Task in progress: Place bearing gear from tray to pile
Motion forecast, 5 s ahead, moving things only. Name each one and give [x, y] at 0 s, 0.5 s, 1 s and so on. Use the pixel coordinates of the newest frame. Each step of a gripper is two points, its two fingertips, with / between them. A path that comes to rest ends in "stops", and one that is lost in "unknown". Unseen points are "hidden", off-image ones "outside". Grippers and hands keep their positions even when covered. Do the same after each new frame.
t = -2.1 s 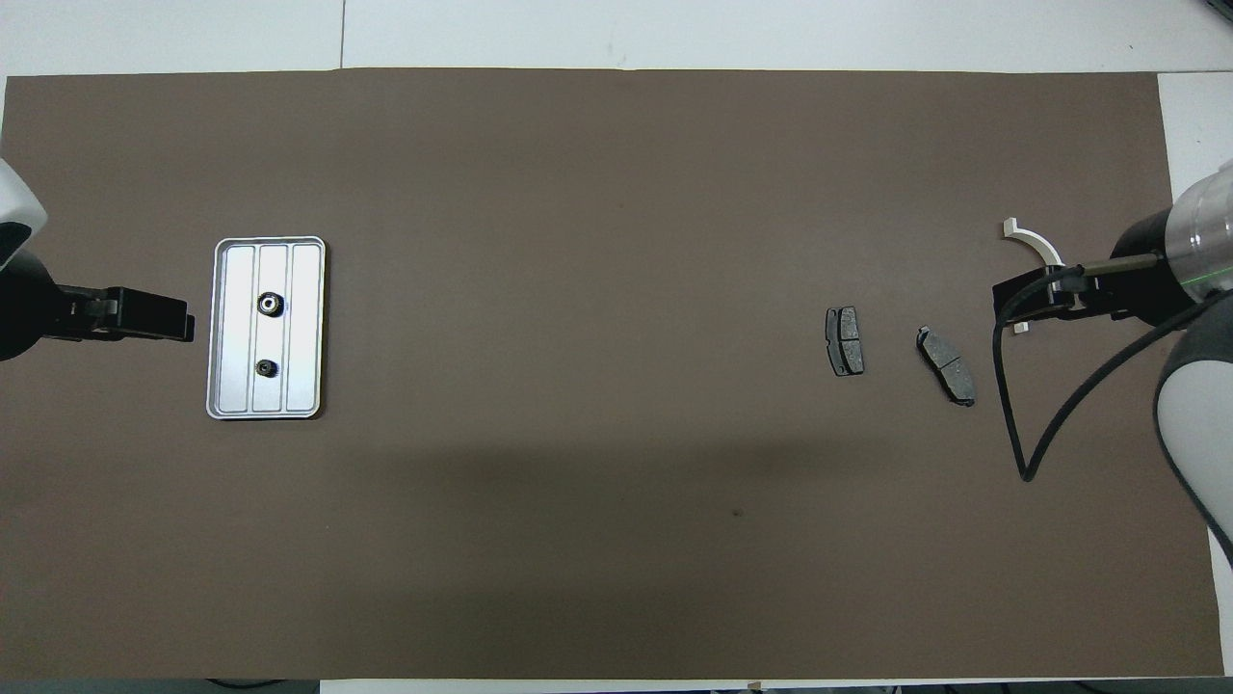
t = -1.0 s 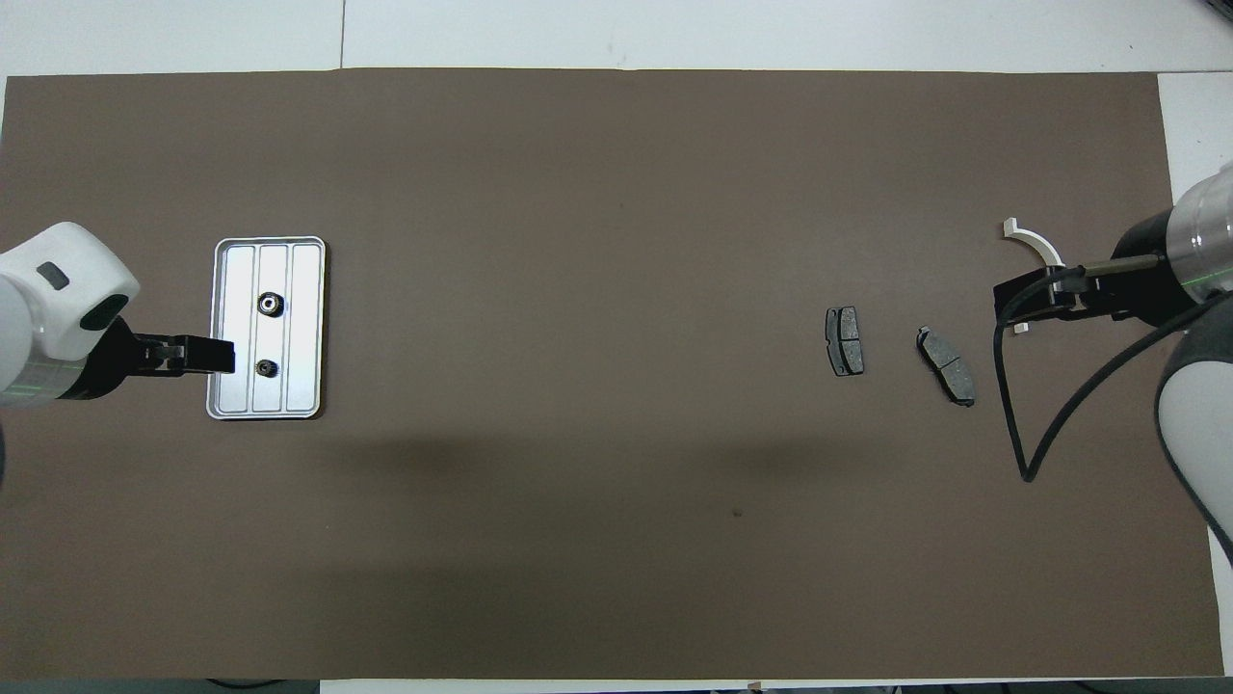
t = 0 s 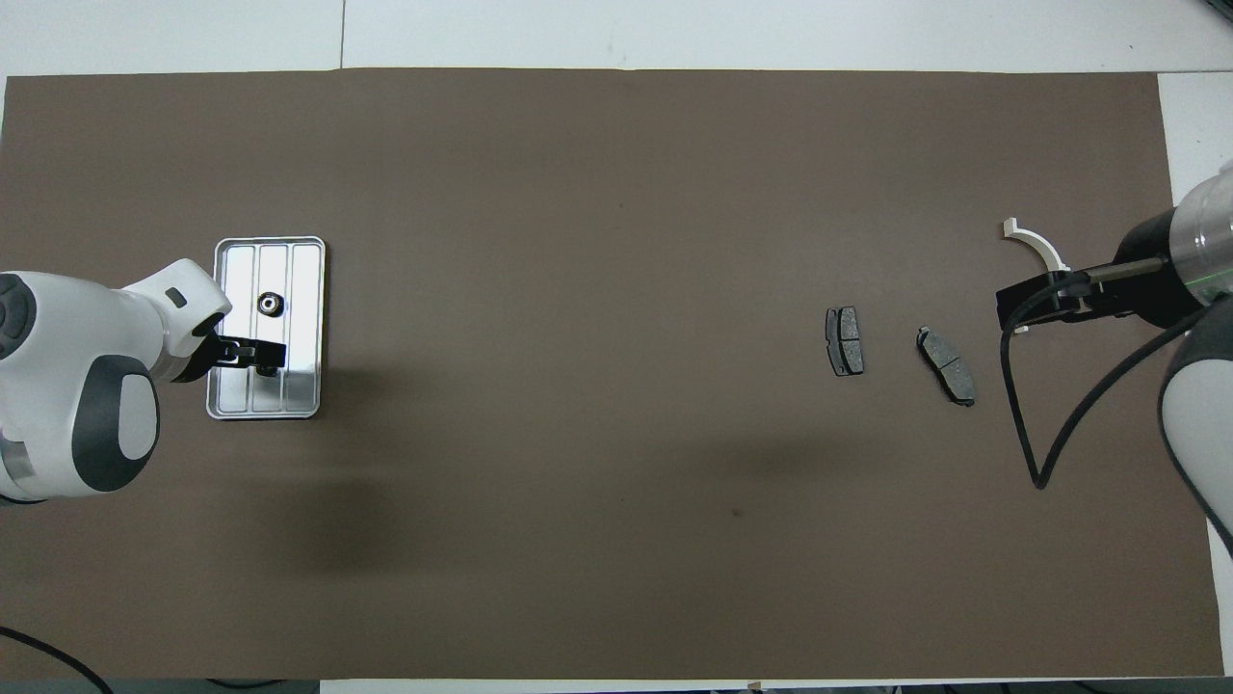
small black bearing gear: [266, 366] [266, 366] [266, 366] [266, 366] [262, 356] hidden hidden hidden hidden [557, 355] [557, 355]
robot's left gripper: [274, 355]/[210, 352] [281, 366]/[218, 363] [285, 368]/[222, 366] [278, 367]/[237, 365] [267, 365]/[250, 365] [296, 324]/[278, 327] [501, 363]/[485, 368] [564, 354]/[549, 360] [576, 343]/[527, 361] [449, 293]/[383, 306] [283, 285]/[215, 287]
robot's right gripper: [1116, 304]/[1009, 317] [1105, 300]/[1000, 312] [1046, 288]/[954, 296] [981, 269]/[902, 273] [974, 269]/[896, 273] [977, 269]/[899, 272] [979, 267]/[901, 270] [994, 264]/[916, 266] [989, 273]/[910, 275] [917, 290]/[838, 282] [742, 368]/[667, 342]

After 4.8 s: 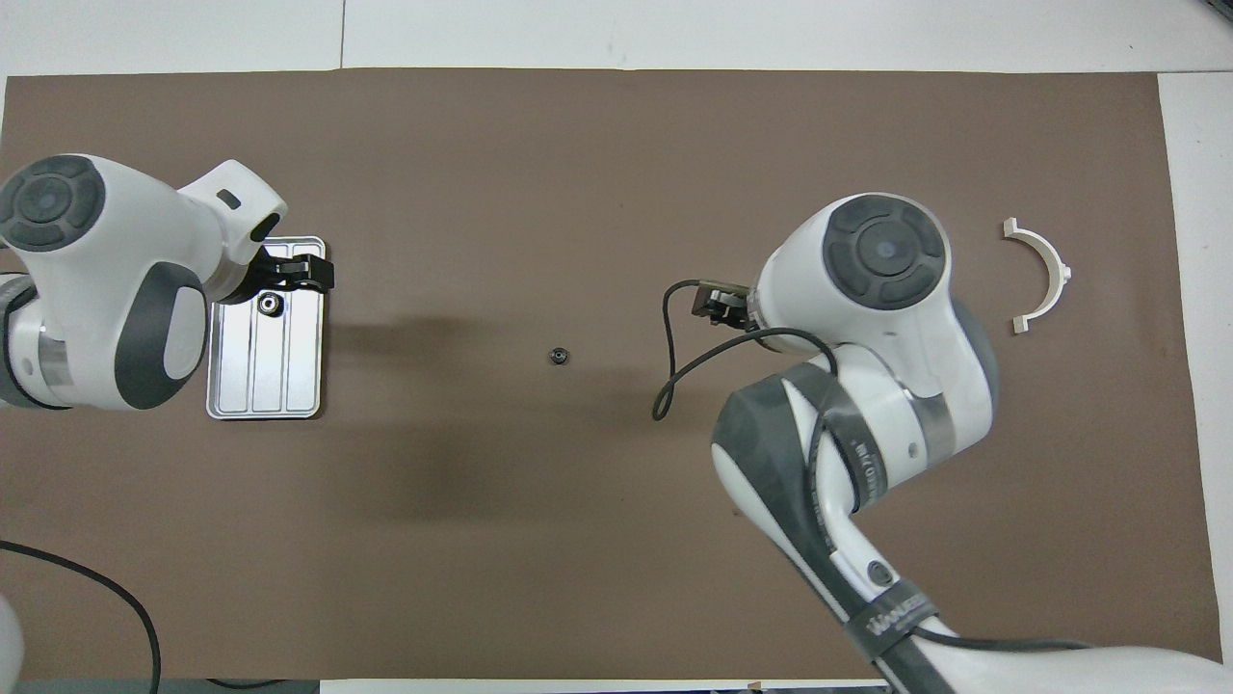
robot's left gripper: [318, 280]/[249, 285] [255, 291]/[188, 292] [277, 288]/[214, 289] [287, 304]/[232, 304] [281, 303]/[256, 304] [266, 293]/[241, 294] [235, 286]/[209, 287] [235, 286]/[209, 287] [357, 286]/[331, 290] [553, 339]/[529, 348] [575, 349]/[552, 357]
robot's right gripper: [802, 335]/[725, 314] [671, 384]/[600, 353] [602, 387]/[539, 355] [602, 378]/[545, 347] [599, 375]/[542, 346] [578, 361]/[544, 343] [568, 356]/[554, 348] [600, 353]/[585, 346] [786, 271]/[765, 268] [967, 227]/[947, 230] [962, 236]/[945, 239]

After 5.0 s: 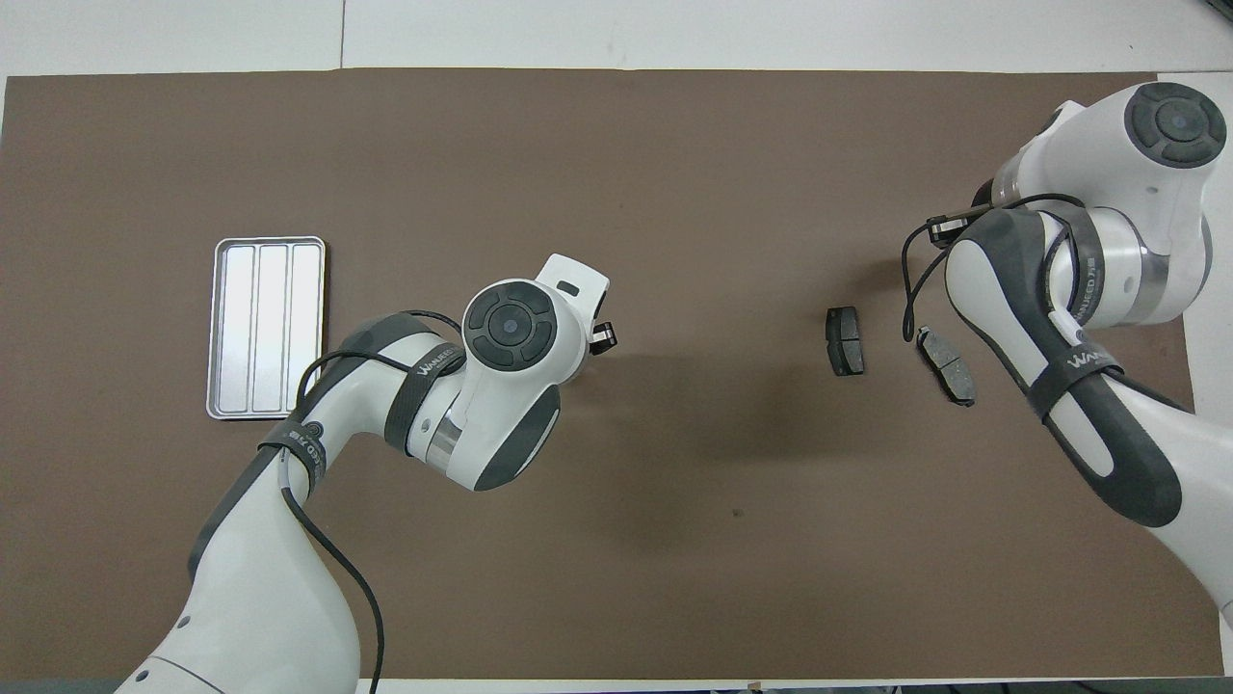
robot's left gripper: [575, 349]/[551, 357] [578, 356]/[555, 363] [573, 328]/[507, 349] [342, 276]/[251, 294] [117, 321]/[5, 336] [106, 338]/outside [113, 332]/[2, 348] [104, 341]/outside stops
robot's right gripper: [962, 237]/[944, 240] [961, 236]/[944, 239] [961, 235]/[941, 239] [968, 227]/[899, 243] [818, 296]/[742, 280] [680, 363]/[613, 327] [608, 402]/[551, 364] [605, 390]/[551, 354] [608, 390]/[553, 353] [607, 385]/[559, 354] [592, 371]/[571, 358]

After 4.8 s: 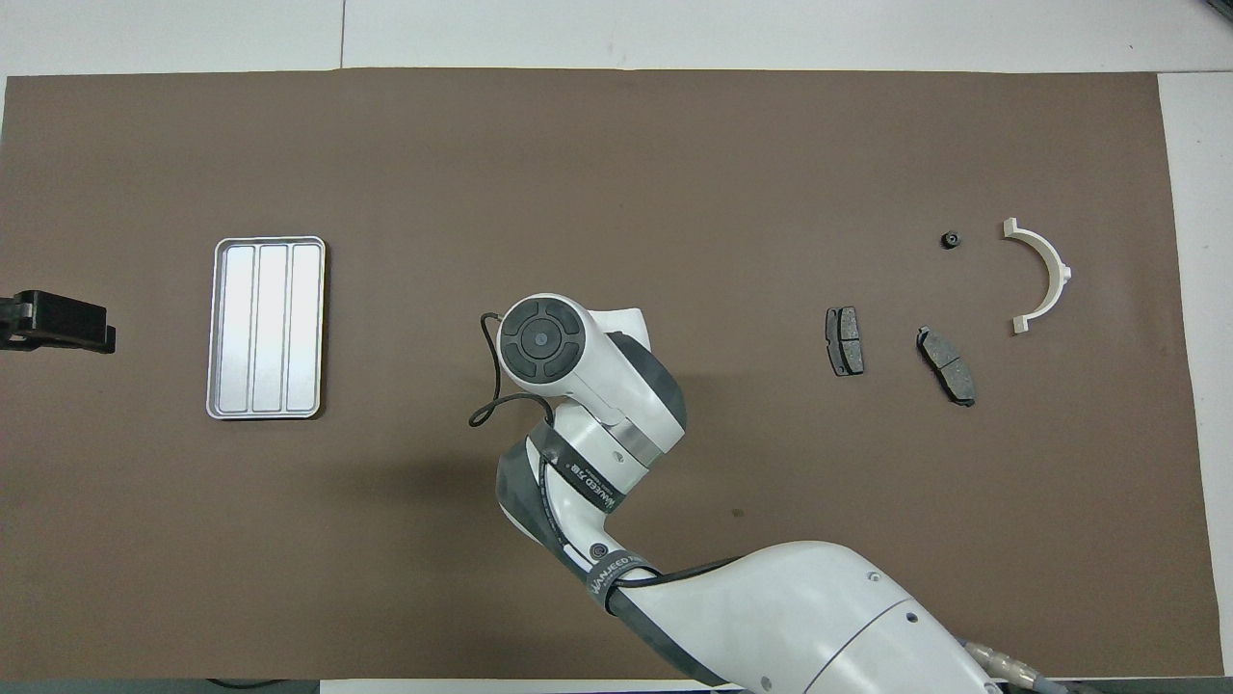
robot's left gripper: [98, 339]/outside [122, 338]/[11, 347] [140, 339]/[30, 345] stops
robot's right gripper: [592, 371]/[571, 358] [597, 372]/[576, 359] [695, 299]/[670, 289] [852, 239]/[825, 238] [893, 241]/[868, 243] [898, 240]/[874, 242] [917, 234]/[860, 239] [933, 224]/[864, 230] [952, 220]/[879, 226] [1062, 269]/[964, 275] [1138, 356]/[1024, 361]

